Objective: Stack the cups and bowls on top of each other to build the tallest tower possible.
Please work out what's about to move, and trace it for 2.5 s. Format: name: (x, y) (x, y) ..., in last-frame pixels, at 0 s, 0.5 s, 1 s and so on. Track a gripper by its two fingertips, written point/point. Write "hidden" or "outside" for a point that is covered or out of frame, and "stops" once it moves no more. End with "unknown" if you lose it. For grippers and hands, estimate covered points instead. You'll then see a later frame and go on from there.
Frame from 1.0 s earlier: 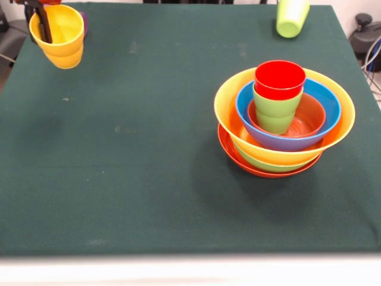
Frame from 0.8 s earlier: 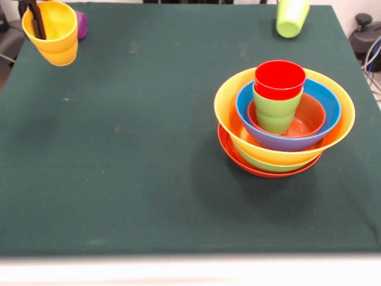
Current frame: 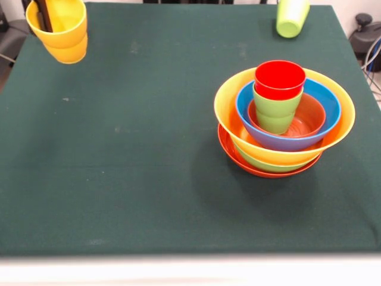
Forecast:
yellow cup: (59, 28) (80, 35) (118, 43) (184, 53) (250, 65) (277, 64)
gripper: (45, 36)/(45, 36) (64, 46)/(64, 46) (105, 56)/(105, 56) (163, 65)/(163, 65) (233, 82)/(233, 82) (251, 79)/(251, 79)

